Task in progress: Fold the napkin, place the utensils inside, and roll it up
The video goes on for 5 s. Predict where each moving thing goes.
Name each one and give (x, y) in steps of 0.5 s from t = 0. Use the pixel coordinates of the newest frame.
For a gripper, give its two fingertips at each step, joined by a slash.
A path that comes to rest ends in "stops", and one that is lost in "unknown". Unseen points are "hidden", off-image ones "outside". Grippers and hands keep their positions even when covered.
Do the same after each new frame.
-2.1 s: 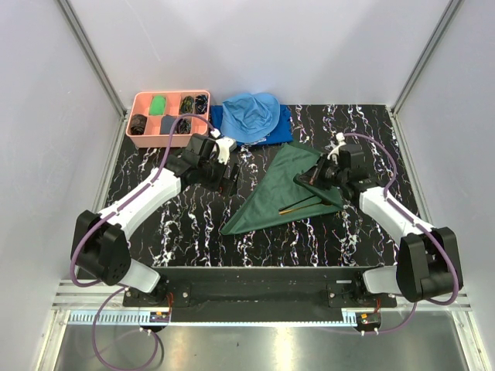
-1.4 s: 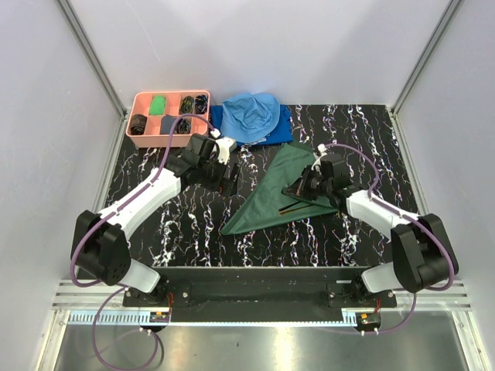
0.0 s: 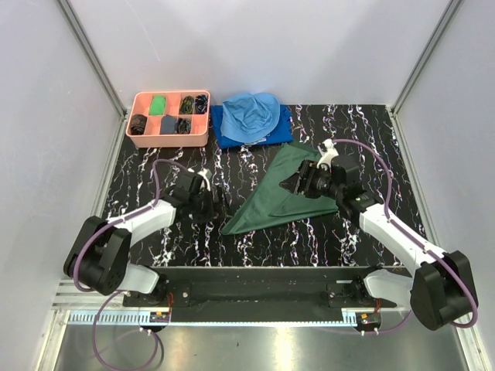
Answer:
dark green cloth napkin: (285, 193) (285, 193) (285, 193) (287, 192) (292, 189) (297, 187) (301, 187) (304, 187) stops
robot's left gripper: (213, 219)/(233, 215) (222, 226)/(240, 222) (221, 230)/(235, 227) (228, 231)/(231, 230) (246, 213)/(246, 213) (304, 195)/(304, 195) (318, 205)/(318, 205) (325, 201)/(325, 201) (329, 201)/(329, 201) (325, 193)/(341, 200) (290, 174)/(307, 179)
robot's right gripper: (281, 184)/(292, 186) (282, 184)/(293, 187) (281, 183)/(293, 186) (281, 182)/(292, 185) (286, 182)/(298, 186) (315, 179)/(330, 186) (322, 180)/(338, 188) (322, 181)/(338, 188) (331, 183)/(347, 194) (353, 176)/(369, 190) (338, 180)/(353, 191)

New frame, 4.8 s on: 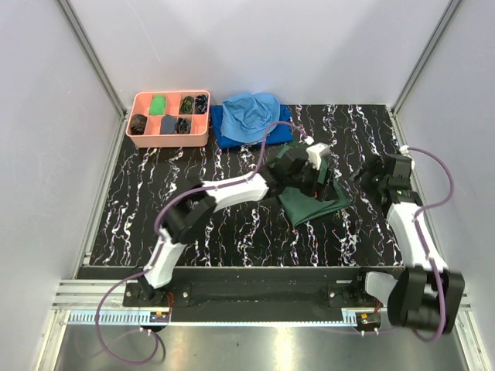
dark green cloth napkin: (306, 185) (306, 184) (306, 184) (302, 187) (277, 202) (265, 206) (259, 202) stops
robot's left gripper: (320, 188)/(337, 196) (265, 178)/(283, 180) (252, 183)/(270, 185) (244, 181)/(263, 183) (228, 197)/(247, 198) (214, 228)/(233, 225) (223, 222)/(240, 218) (220, 226)/(233, 222) (229, 229)/(234, 227) (230, 227)/(230, 227) (227, 221)/(227, 221)
robot's right gripper: (351, 175)/(367, 189) (334, 184)/(349, 194) (335, 190)/(349, 198) (338, 197)/(340, 198) (312, 212)/(312, 212) (297, 230)/(297, 230) (285, 228)/(285, 228) (285, 227)/(285, 227) (284, 227)/(284, 227) (287, 221)/(294, 228) (242, 221)/(260, 213)

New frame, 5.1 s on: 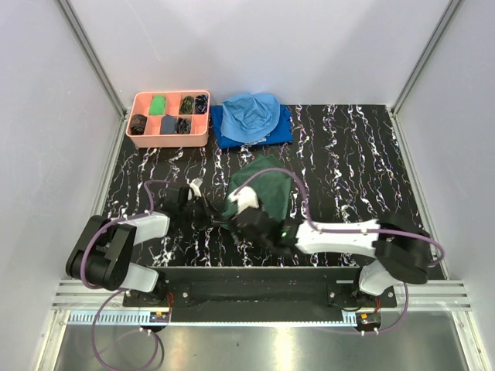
robot's left gripper: (227, 220)/(227, 220) (226, 223)/(226, 223) (225, 223)/(225, 223) (217, 225)/(229, 217) (203, 216)/(219, 210) (211, 215)/(229, 217) (213, 218)/(230, 222) (216, 213)/(228, 217) (225, 213)/(226, 213) stops
robot's right gripper: (233, 228)/(250, 217) (233, 236)/(246, 222) (241, 230)/(246, 226) (246, 229)/(246, 229) (244, 227)/(244, 227) (241, 232)/(241, 232) (241, 228)/(241, 228) (242, 228)/(242, 228) (242, 228)/(242, 228) (239, 219)/(247, 217) (253, 236)/(265, 221)

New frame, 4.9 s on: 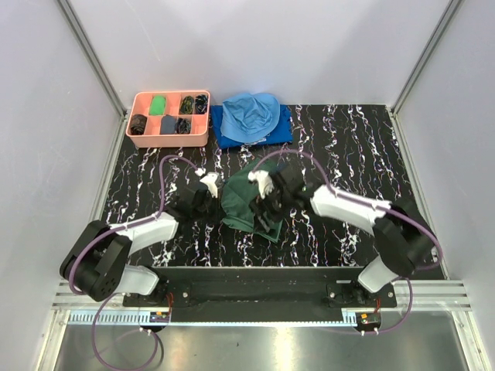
robot's left gripper: (225, 214)/(225, 214) (224, 215)/(224, 215) (224, 215)/(224, 215) (223, 214)/(223, 214) (223, 213)/(223, 213) (216, 209)/(230, 209) (207, 214)/(227, 214) (213, 213)/(227, 212) (220, 211)/(227, 210) stops
robot's right gripper: (254, 229)/(266, 218) (250, 232)/(262, 215) (254, 237)/(259, 227) (252, 235)/(252, 235) stops

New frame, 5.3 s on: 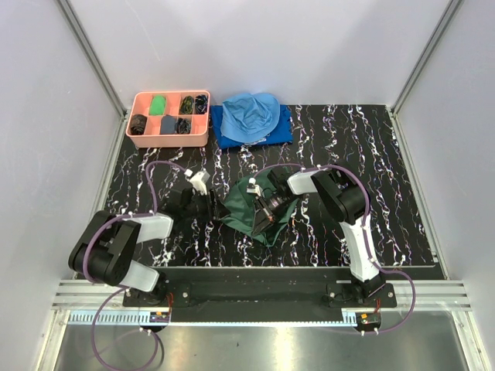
dark green cloth napkin: (258, 206) (258, 206) (255, 204) (252, 204) (252, 205) (251, 206) (251, 207) (254, 206) (254, 206) (253, 211) (252, 217)
robot's left gripper: (221, 212)/(230, 212) (225, 212)/(225, 212) (223, 215)/(223, 215) (221, 217)/(221, 217) (220, 218)/(220, 218) (219, 219)/(219, 219) (219, 219)/(219, 219) (218, 220)/(218, 220) (219, 221)/(219, 221) (213, 221)/(223, 220) (201, 214)/(219, 210)
robot's right gripper: (253, 236)/(253, 236) (253, 235)/(253, 235) (256, 220)/(264, 217) (259, 242)/(270, 232) (264, 240)/(265, 239) (267, 237)/(268, 236) (248, 225)/(261, 212) (232, 245)/(240, 227) (236, 233)/(240, 225) (234, 235)/(235, 232) (234, 242)/(235, 240)

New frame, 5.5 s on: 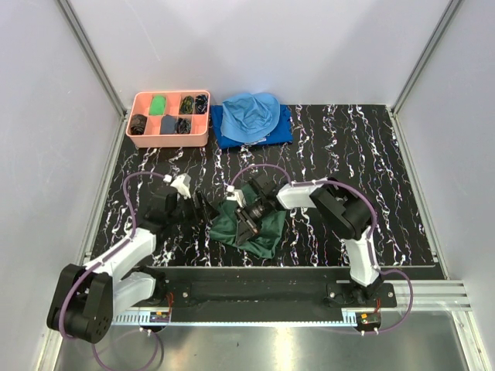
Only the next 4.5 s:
dark green cloth napkin: (251, 222) (252, 220) (253, 219) (254, 217) (254, 215) (254, 211) stops
robot's left gripper: (203, 216)/(218, 213) (215, 218)/(227, 218) (218, 225)/(226, 225) (223, 229)/(224, 229) (226, 227)/(226, 227) stops
robot's right gripper: (237, 244)/(238, 243) (240, 242)/(240, 242) (240, 240)/(240, 241) (240, 239)/(240, 239) (238, 232)/(243, 234) (254, 224)/(266, 213) (255, 237)/(266, 226) (260, 243)/(272, 232) (258, 240)/(271, 228) (244, 244)/(253, 227)

